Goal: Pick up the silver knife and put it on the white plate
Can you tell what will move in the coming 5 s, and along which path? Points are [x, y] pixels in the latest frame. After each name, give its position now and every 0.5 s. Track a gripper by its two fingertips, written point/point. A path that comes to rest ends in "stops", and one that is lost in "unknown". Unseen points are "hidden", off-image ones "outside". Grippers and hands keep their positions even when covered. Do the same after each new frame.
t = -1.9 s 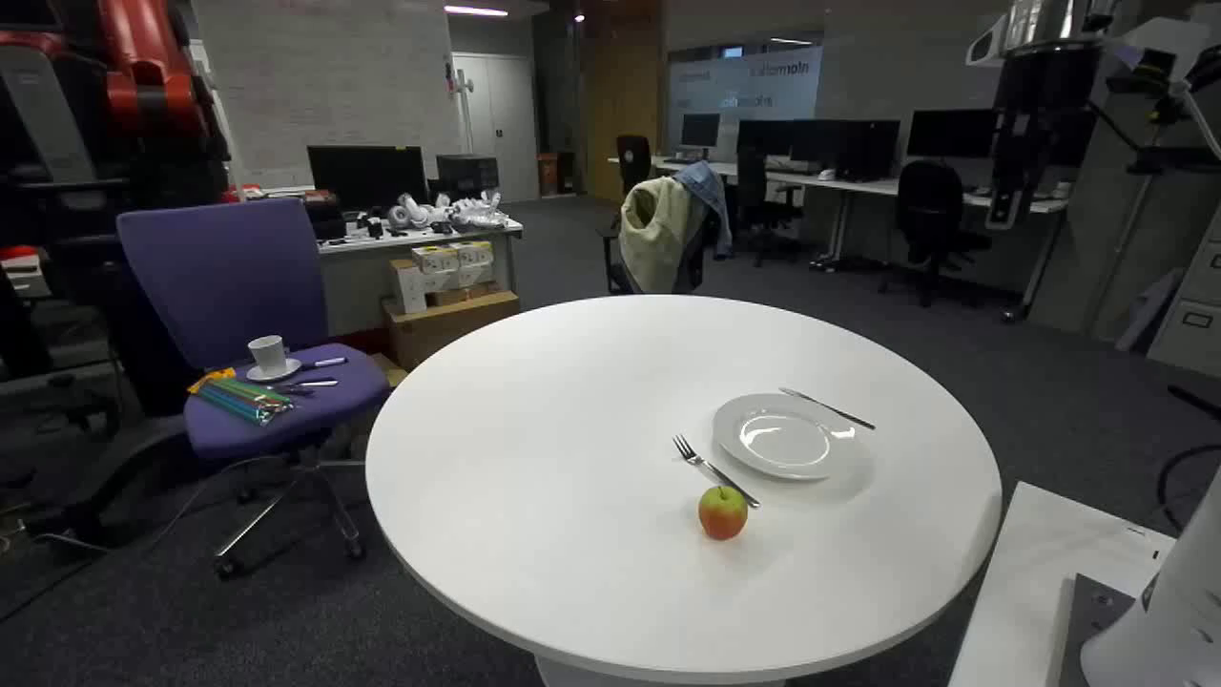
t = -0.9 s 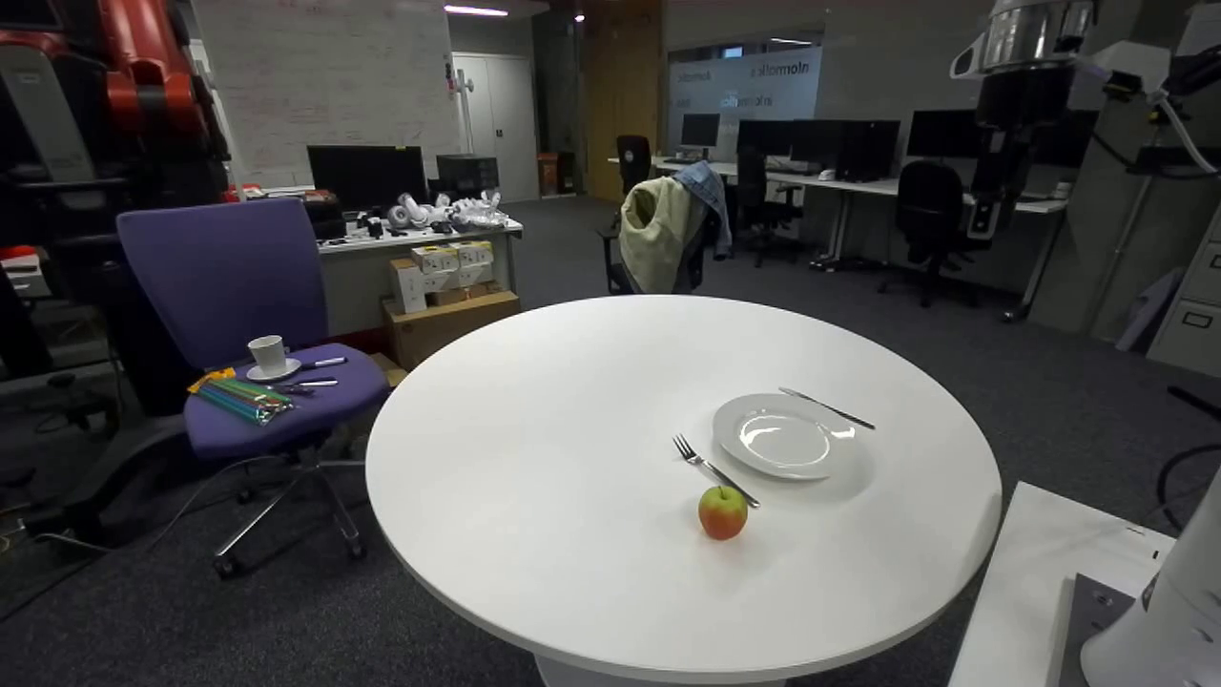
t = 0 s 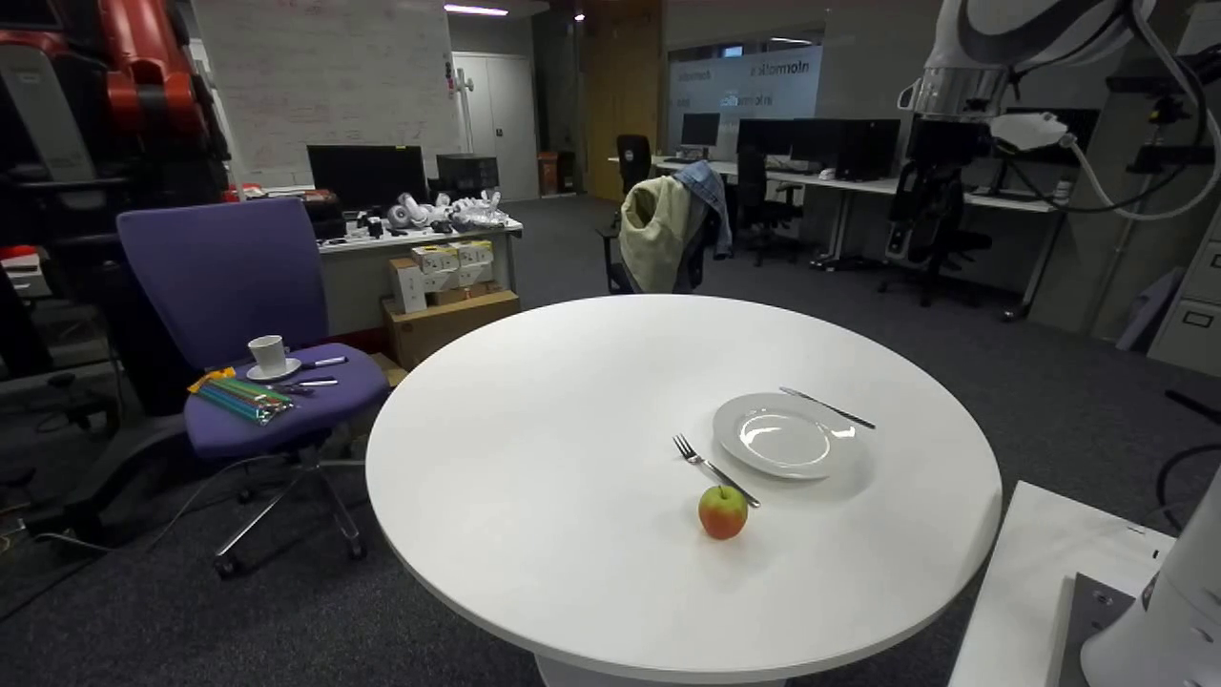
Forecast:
gripper: [921, 245]/[896, 257] [926, 262]/[898, 276] [925, 261]/[897, 275] [904, 285]/[873, 301] [886, 315]/[852, 332] [914, 326]/[879, 342] [917, 337]/[892, 349] [911, 334]/[889, 346] [903, 345]/[881, 356] [876, 361]/[855, 372] [861, 376]/[838, 386]

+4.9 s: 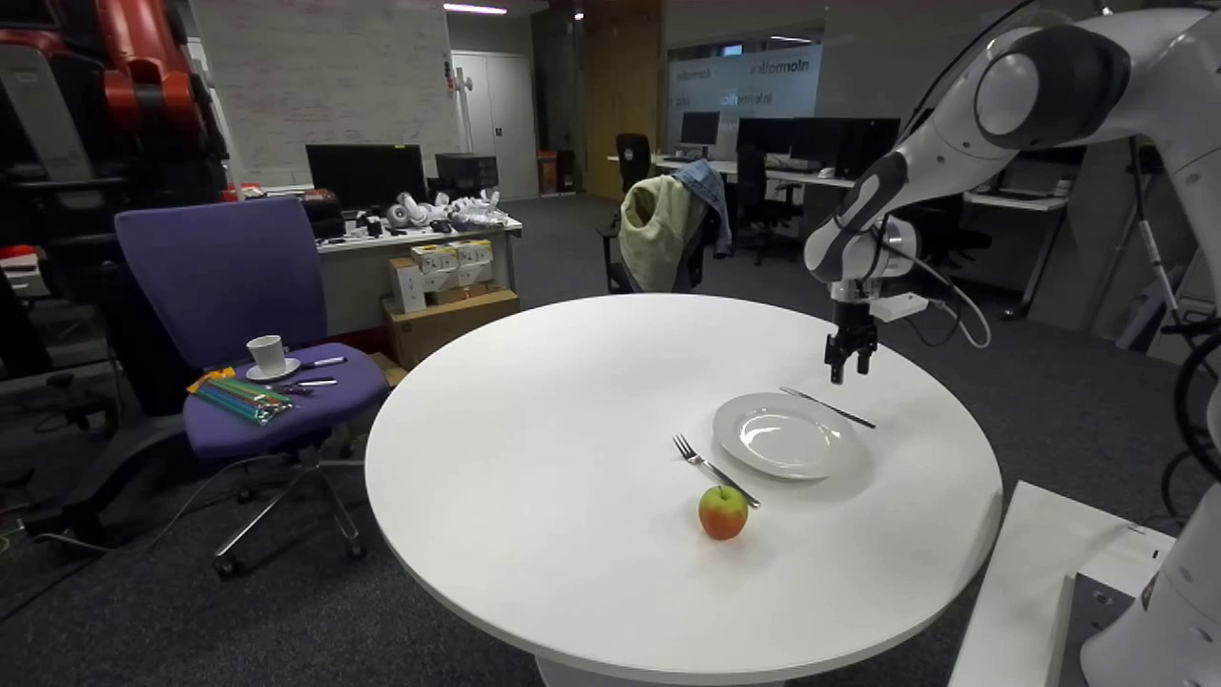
gripper: [863, 373]/[840, 384] [853, 386]/[828, 396] [854, 390]/[829, 401] [853, 390]/[827, 402] [852, 392]/[826, 406] [852, 398]/[830, 411] stops

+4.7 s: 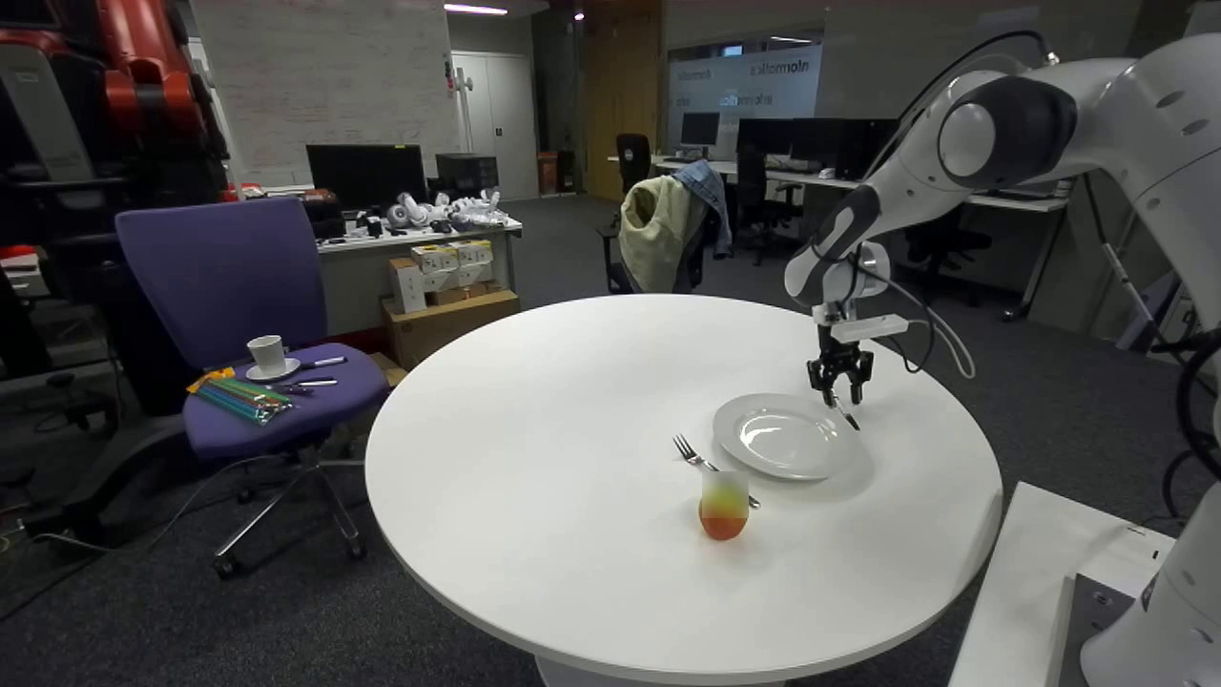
gripper: [858, 402]/[834, 407] [856, 401]/[837, 405] [848, 401]/[844, 402] [852, 399]/[838, 402] [862, 395]/[827, 401] [866, 393]/[825, 399] [863, 385]/[822, 391] [856, 387]/[815, 391] [855, 393]/[814, 396] [859, 396]/[818, 397] [868, 399]/[825, 398]

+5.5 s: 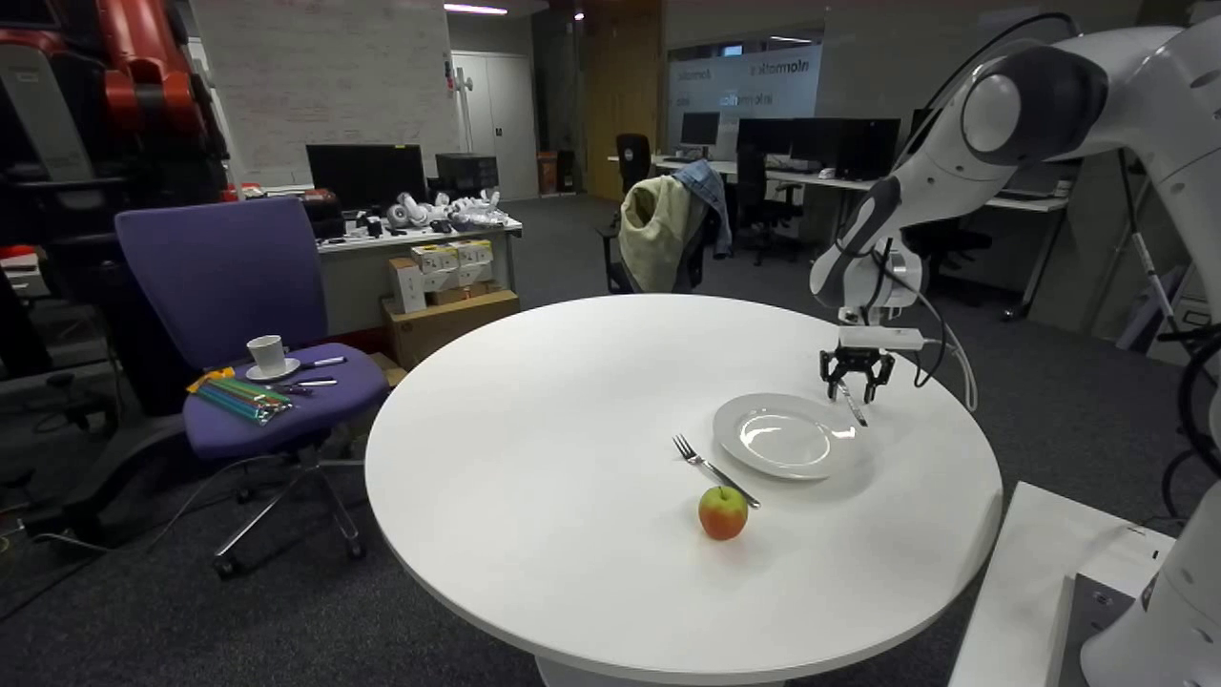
silver knife: [851, 401] [851, 401] [851, 401] [849, 401] [849, 401] [849, 401] [847, 394] [841, 385] [832, 376] [820, 369] [810, 373]
gripper: [867, 401]/[835, 400] [866, 402]/[837, 400] [857, 401]/[845, 401] [853, 401]/[847, 401] [852, 401]/[848, 400] [852, 400]/[847, 400] [851, 394]/[847, 394] [850, 384]/[846, 384] [839, 376]/[836, 377] [826, 368]/[822, 369] [814, 369]/[811, 370]

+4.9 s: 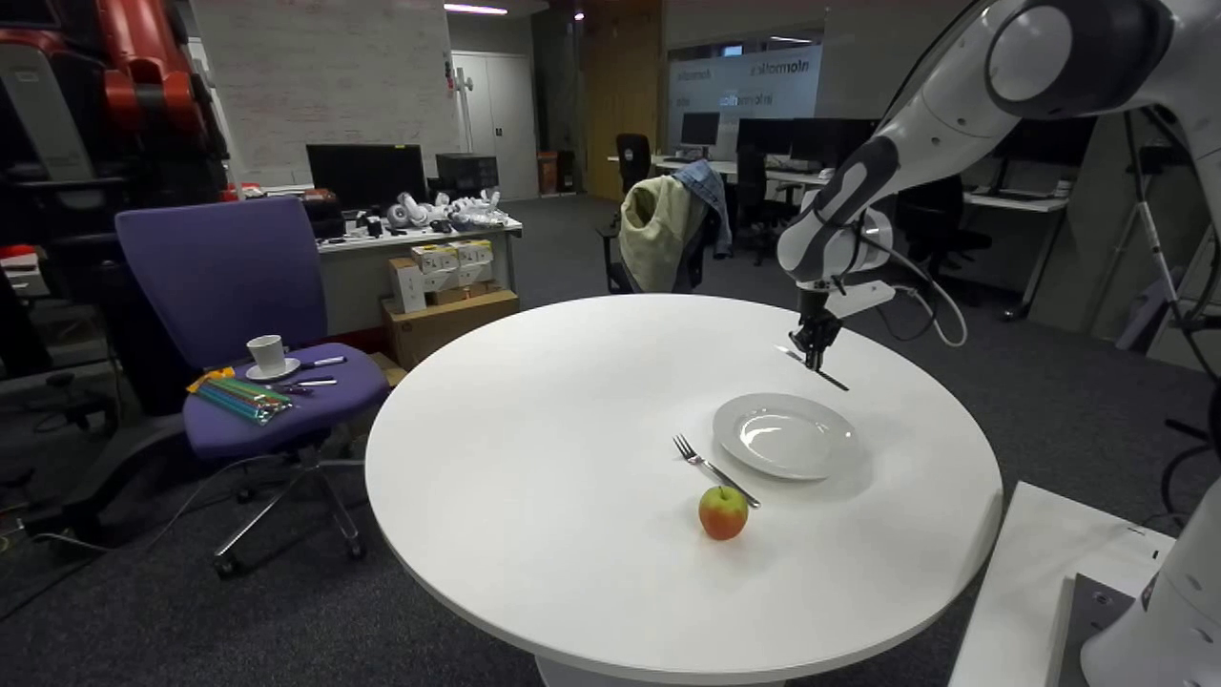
silver knife: [813, 370] [804, 379] [799, 389] [794, 400] [797, 411] [800, 423] [804, 433] stops
gripper: [817, 367]/[814, 369] [808, 377]/[805, 379] [804, 387]/[801, 388] [796, 398]/[793, 399] [794, 411]/[791, 413] [801, 425]/[799, 427] [808, 433]/[806, 435] [809, 432]/[807, 434] [814, 432]/[812, 434] stops

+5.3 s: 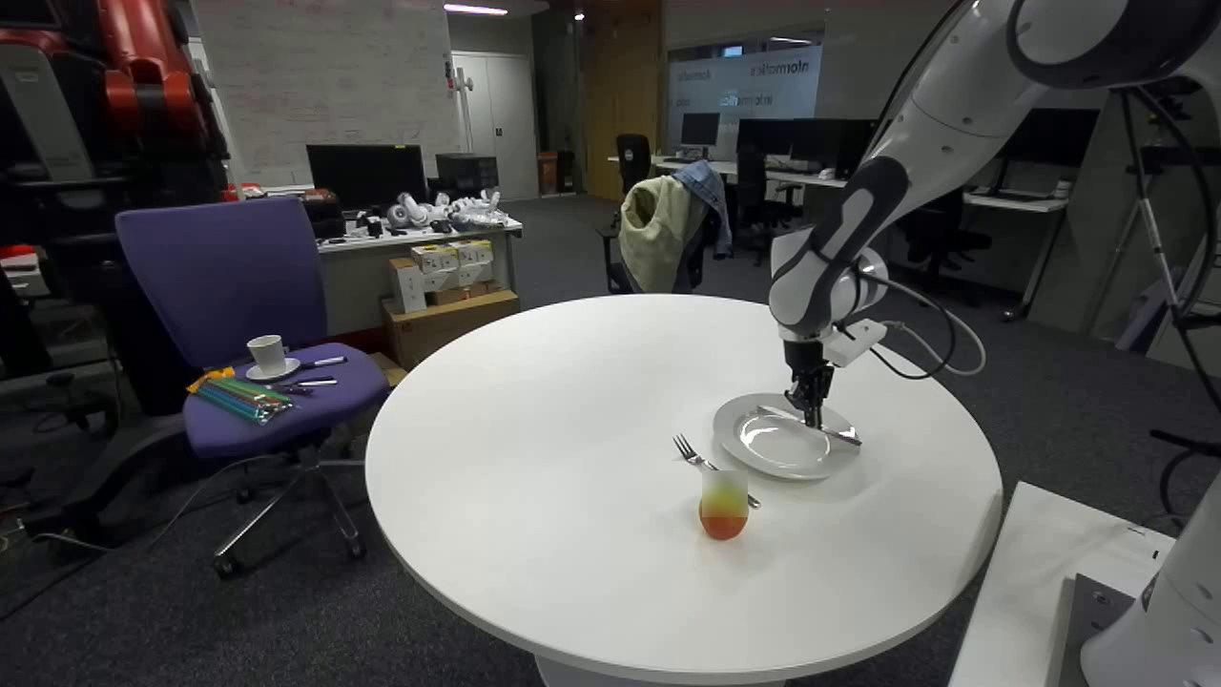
gripper: [816, 424]/[813, 426] [812, 424]/[810, 427] [812, 425]/[810, 427] [806, 422]/[804, 425] [805, 422]/[803, 424] [806, 422]/[802, 425] [812, 416]/[796, 432] [810, 397]/[787, 420] [806, 379]/[781, 401] [834, 366]/[807, 385] [836, 368]/[809, 386]

